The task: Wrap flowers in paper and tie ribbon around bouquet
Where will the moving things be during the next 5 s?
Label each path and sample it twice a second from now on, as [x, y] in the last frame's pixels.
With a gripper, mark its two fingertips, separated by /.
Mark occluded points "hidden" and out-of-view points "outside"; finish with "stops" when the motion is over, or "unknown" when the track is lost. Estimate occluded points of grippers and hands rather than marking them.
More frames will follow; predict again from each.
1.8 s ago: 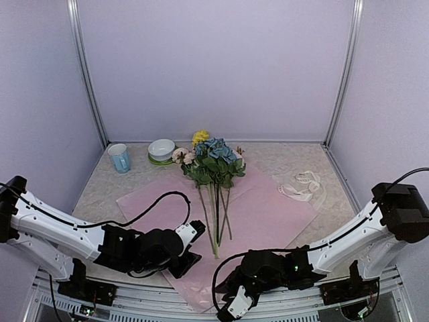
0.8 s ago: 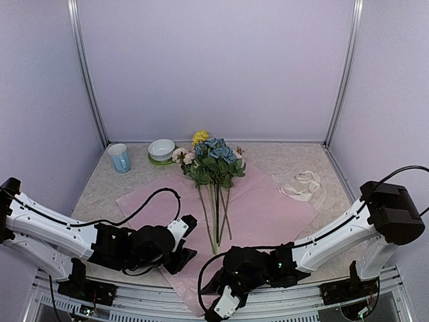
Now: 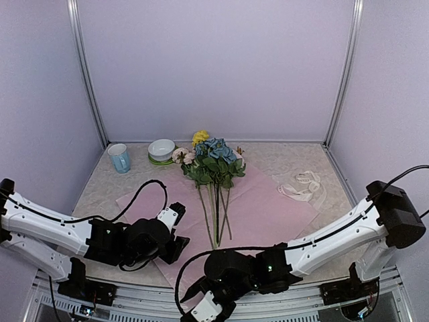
pink and purple wrapping paper: [216, 224] [216, 224] [216, 224] [216, 224] [217, 220] [219, 216] [220, 212] stops
robot's left gripper: [175, 231]/[189, 240] [172, 231]/[187, 240] [175, 232]/[190, 242] [175, 234]/[190, 244] [176, 230]/[192, 241] [180, 216]/[199, 235] [178, 207]/[195, 224] [197, 215]/[199, 218] [199, 216]/[199, 216] [196, 215]/[197, 215] [193, 214]/[195, 217]
robot's right gripper: [198, 321]/[182, 302] [193, 320]/[182, 305] [196, 305]/[190, 295] [201, 309]/[195, 296] [200, 299]/[199, 298] [206, 246]/[206, 246] [209, 200]/[209, 199] [212, 191]/[212, 191] [233, 200]/[236, 175] [248, 238]/[252, 228] [251, 242]/[251, 242]

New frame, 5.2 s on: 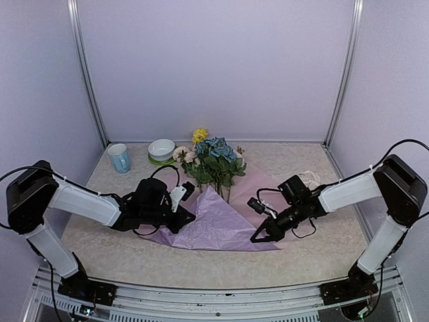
robot's left gripper: [194, 217]/[194, 217] [202, 219]/[202, 219] [208, 226]/[208, 226] [190, 214]/[200, 219] [195, 214]/[206, 220] [183, 243]/[187, 244] [145, 249]/[152, 248] [189, 212]/[197, 213] [192, 236]/[198, 239] stops
robot's right gripper: [252, 240]/[252, 240] [258, 240]/[258, 240] [265, 241]/[266, 241] [263, 232]/[263, 231] [263, 232]/[263, 232] [263, 232]/[263, 232] [263, 232]/[263, 232] [263, 232]/[263, 232] [268, 210]/[273, 209] [253, 240]/[254, 239] [291, 233]/[292, 232]

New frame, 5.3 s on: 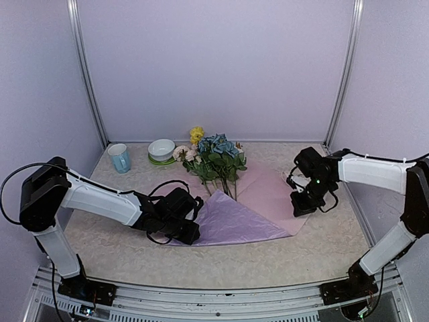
robot's left gripper: [192, 234]/[198, 237] [190, 234]/[196, 236] [173, 237]/[179, 239] [165, 220]/[172, 222] [205, 239]/[208, 241] [188, 246]/[193, 248] [197, 225]/[202, 228] [176, 240]/[181, 242] [154, 238]/[160, 240] [217, 211]/[223, 215] [214, 221]/[219, 226]
robot's right gripper: [294, 215]/[295, 215] [252, 234]/[252, 234] [257, 234]/[257, 234] [256, 233]/[256, 233] [253, 231]/[254, 230] [259, 232]/[260, 232] [257, 232]/[258, 231] [257, 232]/[258, 232] [260, 235]/[261, 234] [272, 234]/[273, 234] [276, 199]/[291, 196]

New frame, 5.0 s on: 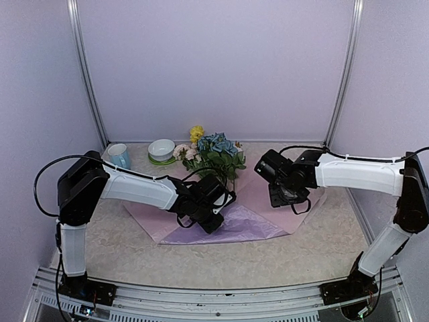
pink and purple wrapping paper: [219, 206] [219, 206] [219, 206] [219, 206] [219, 205] [211, 203] [200, 200] [194, 200] stops
robot's left gripper: [214, 221]/[219, 226] [215, 222]/[220, 227] [215, 222]/[220, 227] [215, 223]/[220, 228] [215, 223]/[220, 228] [215, 223]/[220, 228] [214, 215]/[220, 220] [211, 215]/[218, 218] [189, 190]/[201, 191] [180, 196]/[194, 191] [204, 203]/[205, 202]
robot's right gripper: [276, 199]/[291, 196] [271, 231]/[295, 235] [275, 234]/[293, 242] [279, 234]/[286, 238] [282, 232]/[282, 232] [268, 209]/[268, 209] [236, 204]/[236, 204] [210, 217]/[210, 216] [210, 220]/[211, 220] stops

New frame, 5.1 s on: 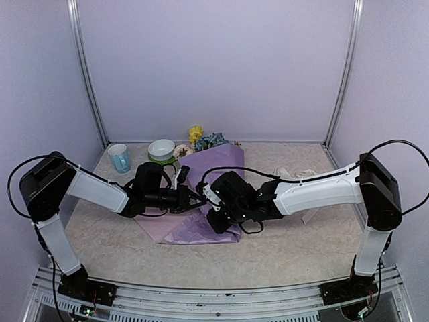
robot's left gripper: [204, 202]/[205, 202] [197, 204]/[197, 204] [193, 210]/[193, 210] [193, 211]/[193, 210] [194, 210]/[194, 210] [192, 211]/[193, 211] [192, 211]/[192, 211] [192, 211]/[192, 211] [192, 211]/[192, 211] [194, 211]/[194, 211] [208, 221]/[208, 221]
robot's right gripper: [208, 220]/[209, 220] [202, 227]/[213, 215] [225, 236]/[229, 233] [239, 243]/[244, 240] [206, 226]/[208, 225] [207, 245]/[207, 245] [216, 241]/[216, 241] [236, 229]/[242, 227] [234, 205]/[244, 208] [237, 207]/[237, 207] [254, 222]/[254, 222]

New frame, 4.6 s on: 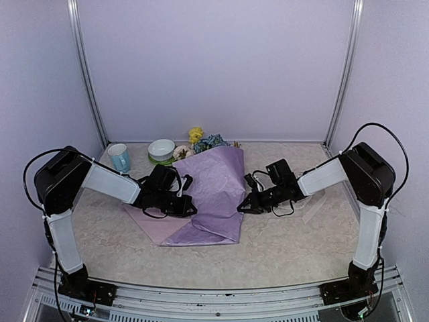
pink and purple wrapping paper: [195, 201] [199, 207] [203, 212] [206, 217] stops
bunch of artificial flowers: [211, 169] [216, 173] [221, 176] [226, 180] stops
robot's left gripper: [195, 212]/[196, 212] [210, 224]/[210, 224] [208, 225]/[208, 225] [208, 225]/[208, 225] [207, 225]/[208, 225] [207, 225]/[208, 225] [206, 224]/[207, 225] [176, 200]/[191, 197] [142, 239]/[158, 225] [159, 228]/[166, 220] [143, 224]/[154, 211]
robot's right gripper: [239, 209]/[239, 209] [257, 226]/[257, 226] [255, 207]/[266, 209] [255, 198]/[266, 198] [263, 186]/[276, 184] [239, 197]/[246, 192] [220, 250]/[220, 250] stops

